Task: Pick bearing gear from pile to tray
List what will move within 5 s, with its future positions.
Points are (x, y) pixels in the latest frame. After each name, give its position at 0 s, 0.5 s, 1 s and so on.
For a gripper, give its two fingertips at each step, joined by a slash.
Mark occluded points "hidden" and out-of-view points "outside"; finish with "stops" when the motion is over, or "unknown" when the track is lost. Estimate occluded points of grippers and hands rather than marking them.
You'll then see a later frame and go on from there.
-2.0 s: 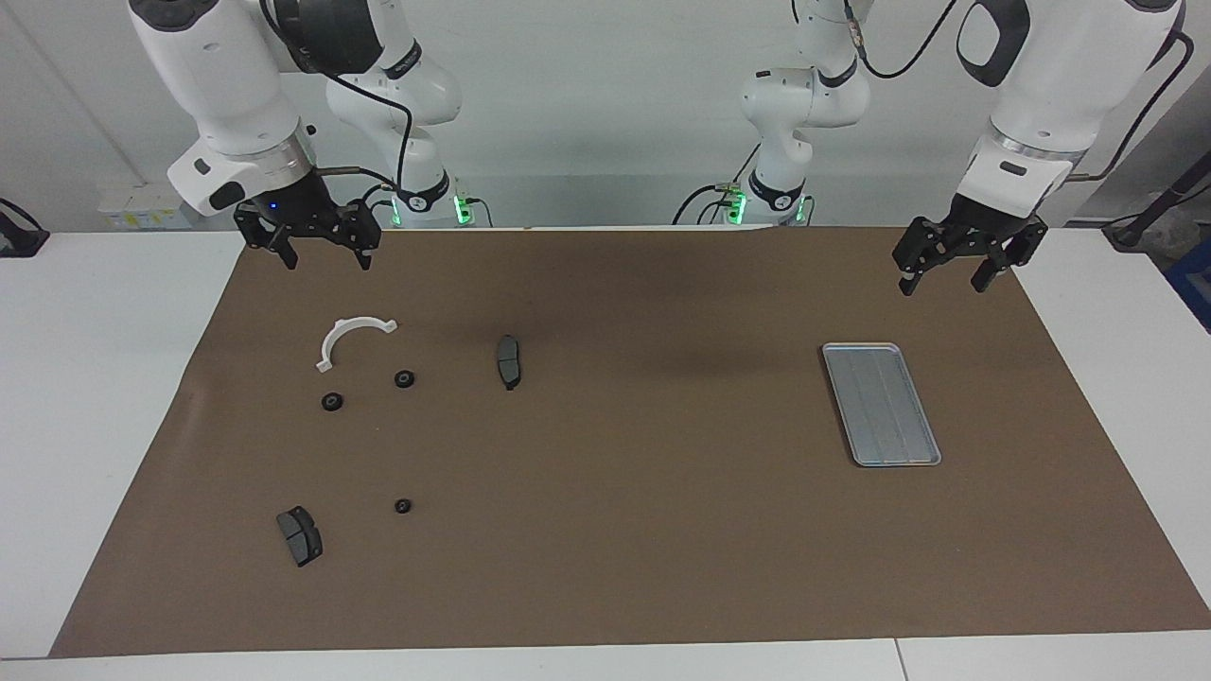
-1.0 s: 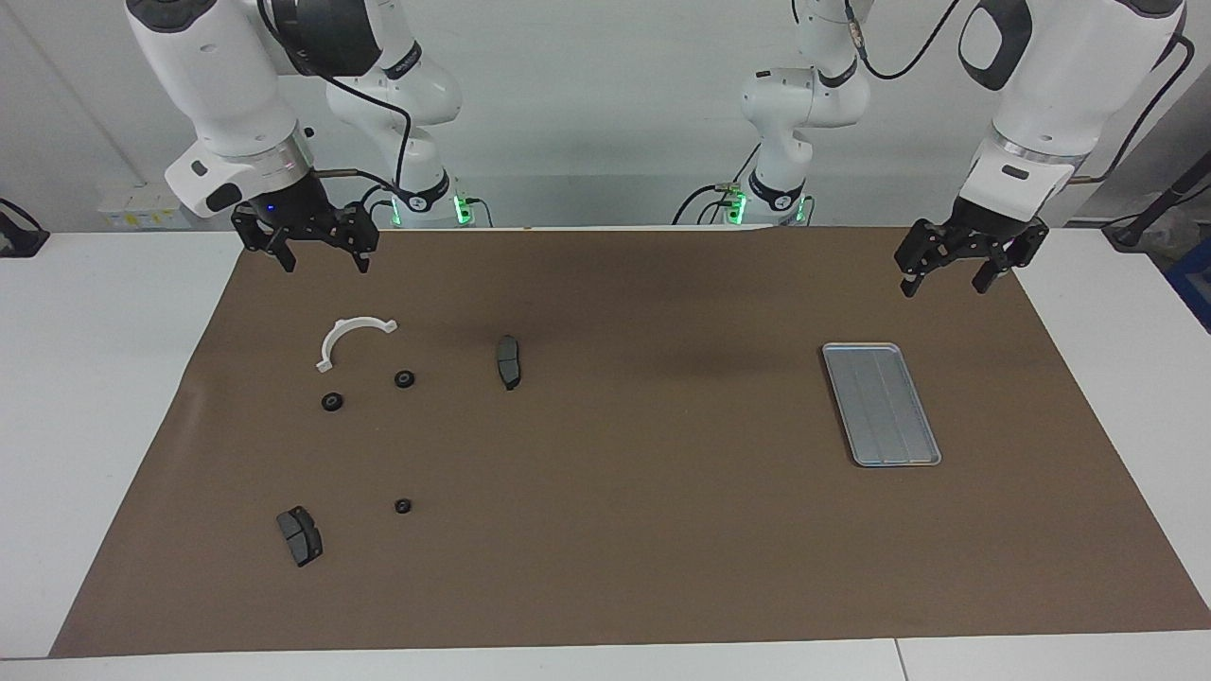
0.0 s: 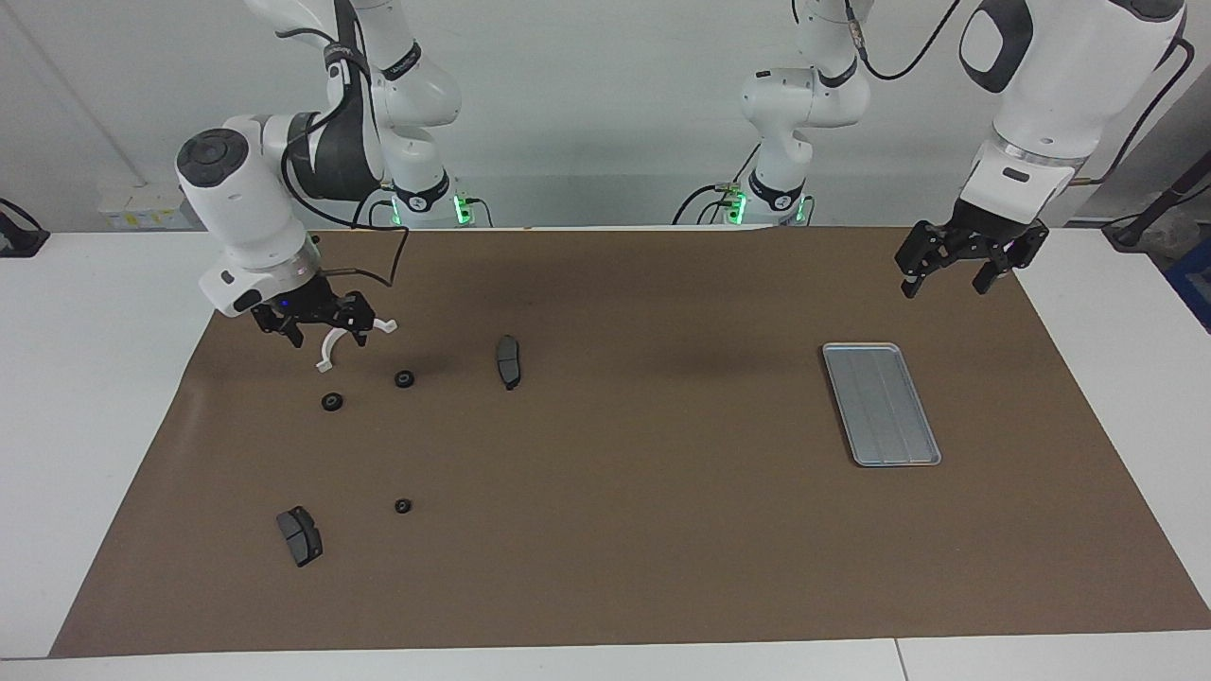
black bearing gear: (331, 401) (331, 401) (331, 401) (331, 401) (332, 401) (351, 398) (449, 393) (543, 390) (628, 388) (651, 386) (649, 386)
robot's left gripper: (914, 291)/(981, 287) (914, 291)/(981, 287) (912, 291)/(979, 287) (909, 297)/(976, 292) (904, 307)/(970, 302) (903, 309)/(969, 304) (902, 310)/(967, 306) (894, 312)/(958, 309) (890, 314)/(955, 311) (849, 324)/(913, 324) (832, 330)/(896, 330)
robot's right gripper: (301, 342)/(360, 341) (297, 374)/(352, 370) (304, 409)/(355, 406) (313, 412)/(356, 410) (320, 408)/(344, 406) (334, 402)/(354, 401) (440, 395)/(459, 397) (533, 391)/(551, 396) (622, 391)/(639, 396) (640, 387)/(661, 392) (598, 392)/(647, 404)

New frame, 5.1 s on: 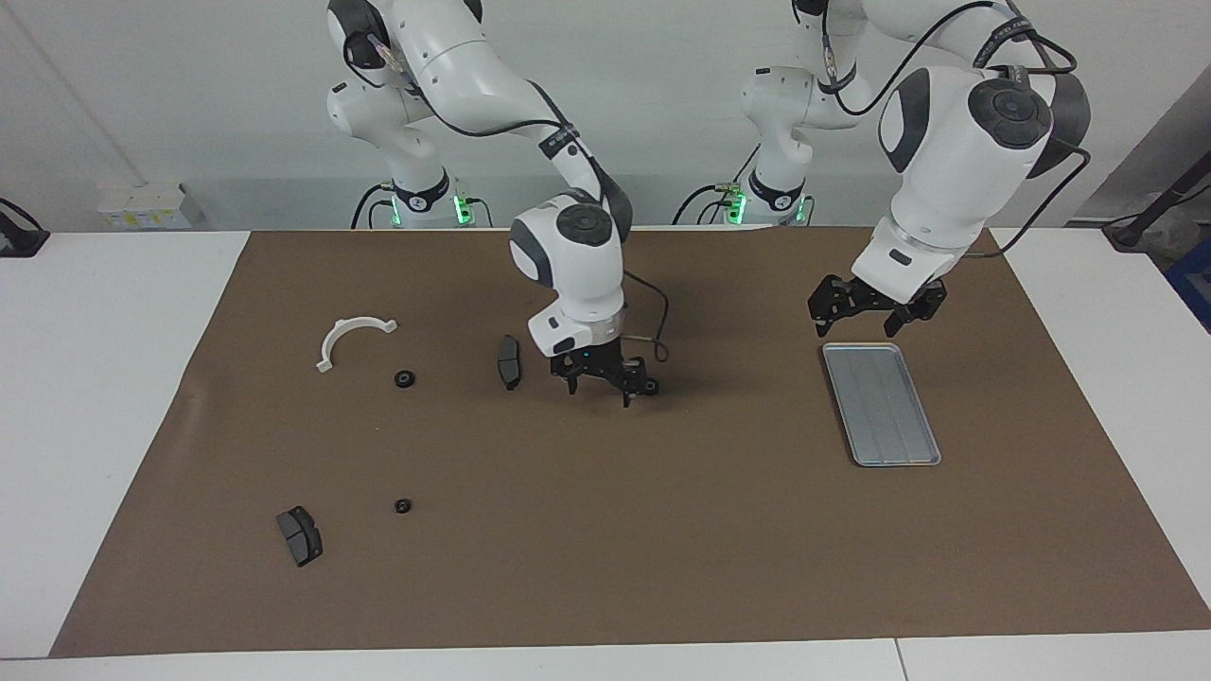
black bearing gear: (649, 386) (649, 386) (649, 386) (649, 386) hidden (649, 386) (649, 386) (649, 386) (649, 387) (685, 406) (787, 427)
black bearing gear: (403, 378) (403, 378) (403, 378) (403, 378) (403, 378) (405, 380) (400, 384) (410, 384) (436, 385) (474, 385) (561, 383)
robot's left gripper: (826, 330)/(890, 330) (752, 359)/(813, 359) (679, 380)/(728, 379) (650, 385)/(695, 379) (641, 393)/(684, 387) (636, 392)/(673, 387) (635, 391)/(669, 386) (635, 389)/(662, 386) (636, 388)/(656, 386) (667, 408)/(686, 405) (785, 435)/(806, 433)
robot's right gripper: (578, 393)/(628, 405) (482, 381)/(533, 389) (407, 386)/(459, 387) (376, 389)/(427, 387) (382, 382)/(429, 381) (400, 382)/(418, 382) (392, 387)/(412, 387) (406, 386)/(426, 387) (430, 388)/(450, 389) (455, 387)/(475, 389) (551, 384)/(570, 385)

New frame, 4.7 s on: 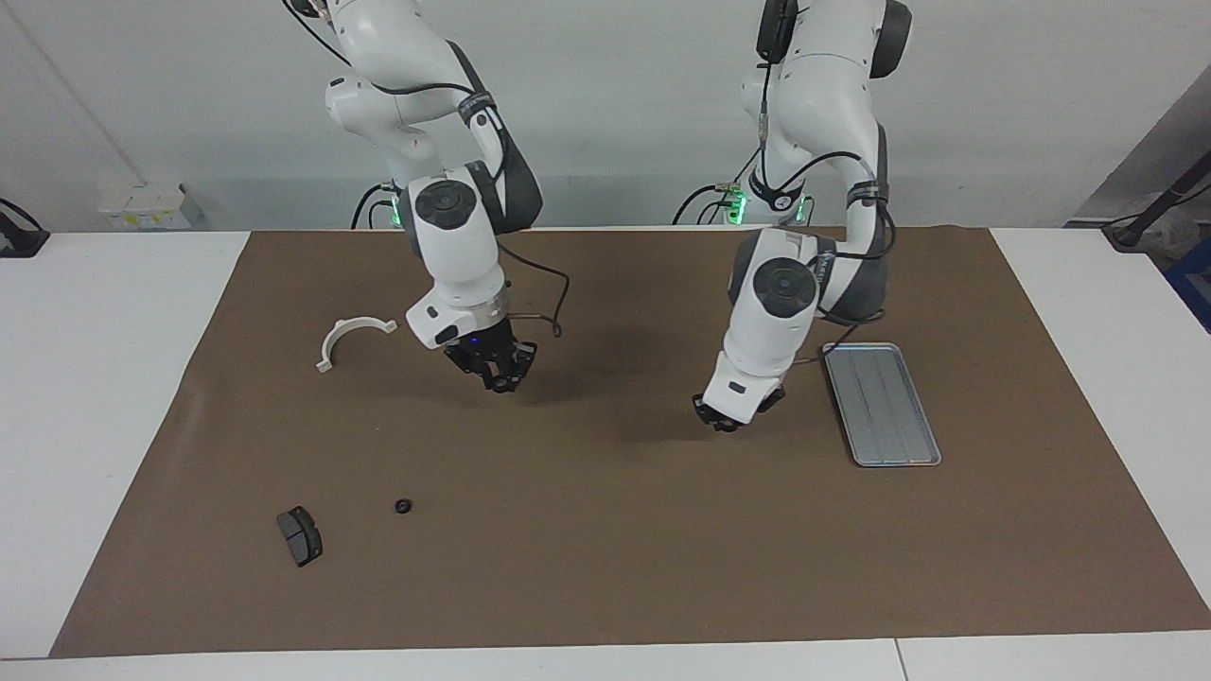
black bearing gear: (723, 424) (848, 429) (880, 433) stops
black bearing gear: (501, 384) (617, 382) (653, 390) (650, 392) (649, 393) (649, 393) (649, 393) (648, 394) (646, 396) (661, 408) (760, 421)
robot's left gripper: (718, 425)/(738, 420) (844, 432)/(866, 431) (878, 424)/(904, 426) (844, 429)/(877, 430) (702, 408)/(735, 404) (650, 393)/(682, 387) (637, 399)/(667, 392) (631, 395)/(659, 388) (633, 395)/(655, 390) (645, 402)/(663, 397) (739, 426)/(758, 420)
robot's right gripper: (490, 386)/(510, 388) (608, 385)/(626, 387) (644, 392)/(662, 395) (618, 395)/(660, 402) (502, 443)/(556, 454) (403, 479)/(460, 485) (384, 500)/(434, 504) (381, 506)/(418, 510) (387, 506)/(419, 510) (389, 506)/(419, 509) (399, 507)/(413, 509)

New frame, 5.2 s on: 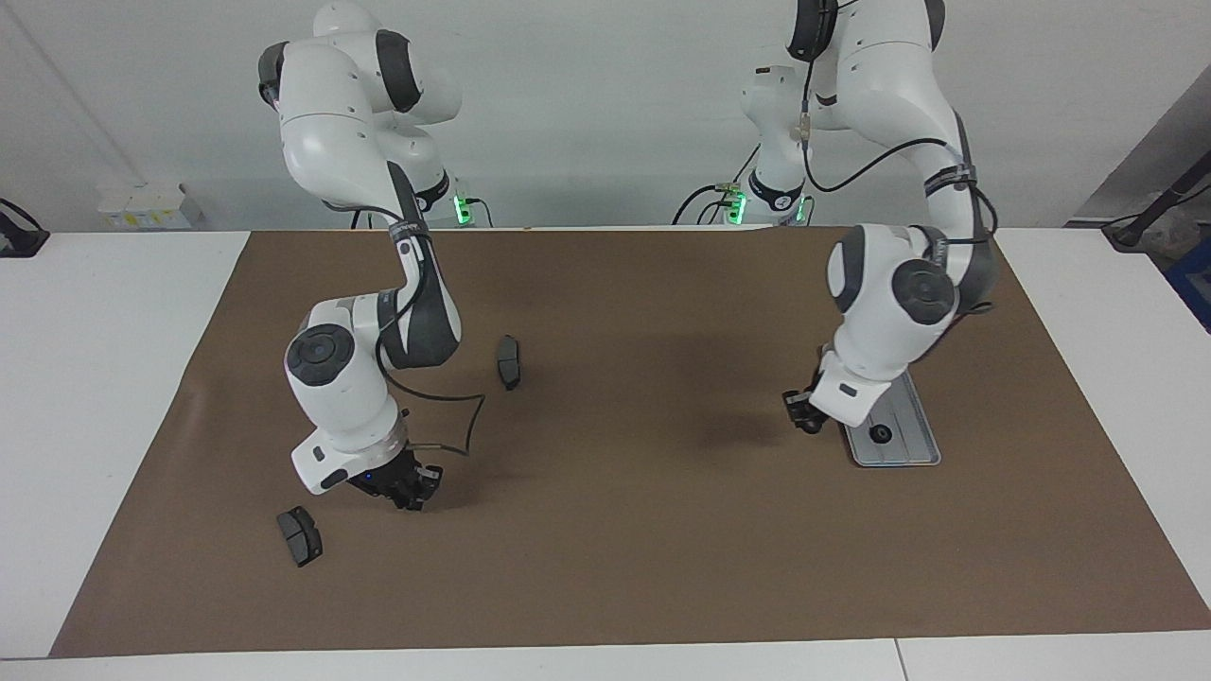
black bearing gear: (806, 424) (889, 405) (876, 414) hidden (876, 414) stops
small black bearing gear: (411, 503) (529, 459) (623, 410) (636, 403) (636, 401) (636, 401) (636, 401) (636, 401) (633, 403) (632, 404) (638, 412)
robot's left gripper: (798, 421)/(818, 418) (885, 401)/(904, 403) (883, 400)/(921, 407) (819, 409)/(861, 409) (719, 405)/(759, 398) (639, 401)/(673, 393) (620, 397)/(651, 389) (619, 406)/(649, 399) (620, 410)/(647, 403) (625, 409)/(642, 405) (631, 412)/(643, 409)
robot's right gripper: (403, 504)/(417, 505) (516, 462)/(529, 464) (617, 410)/(630, 412) (626, 403)/(642, 406) (573, 401)/(625, 411) (461, 370)/(516, 382) (342, 324)/(403, 338) (305, 279)/(369, 289) stops

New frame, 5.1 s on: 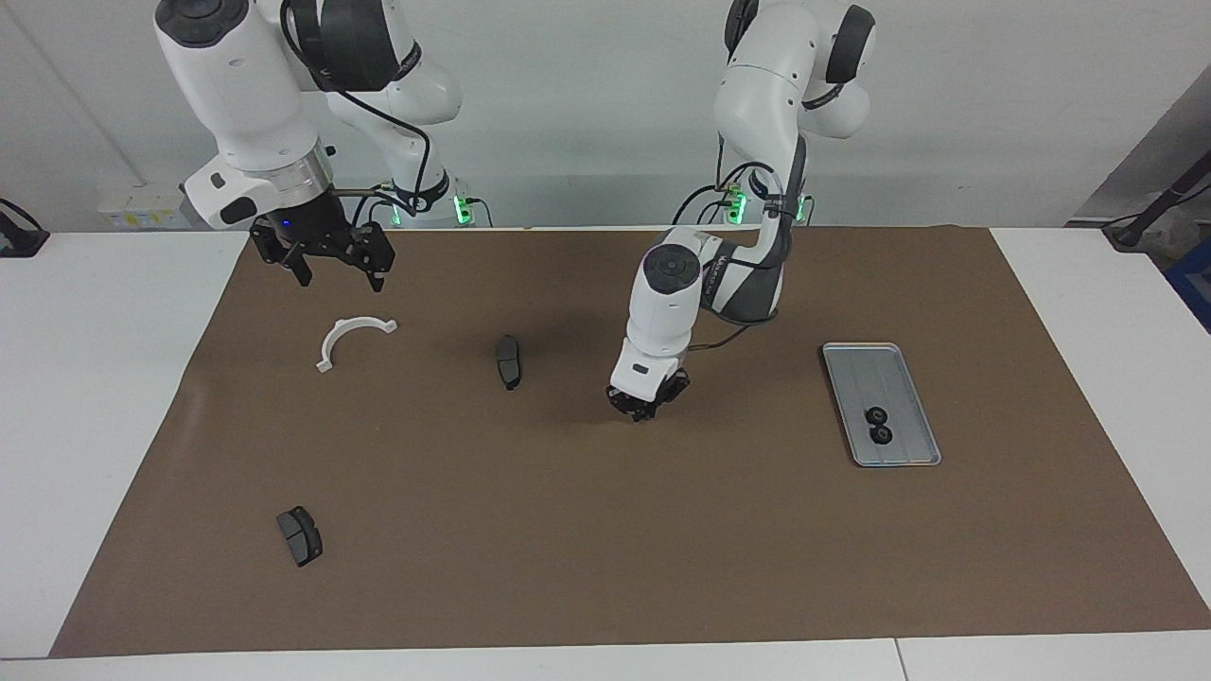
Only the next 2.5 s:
small black bearing gear: (640, 414) (743, 424) (859, 417) (907, 416) (909, 423) (908, 426)
robot's left gripper: (638, 417)/(651, 414) (744, 429)/(758, 425) (864, 418)/(879, 419) (913, 416)/(927, 420) (912, 422)/(936, 429) (934, 364)/(995, 379)

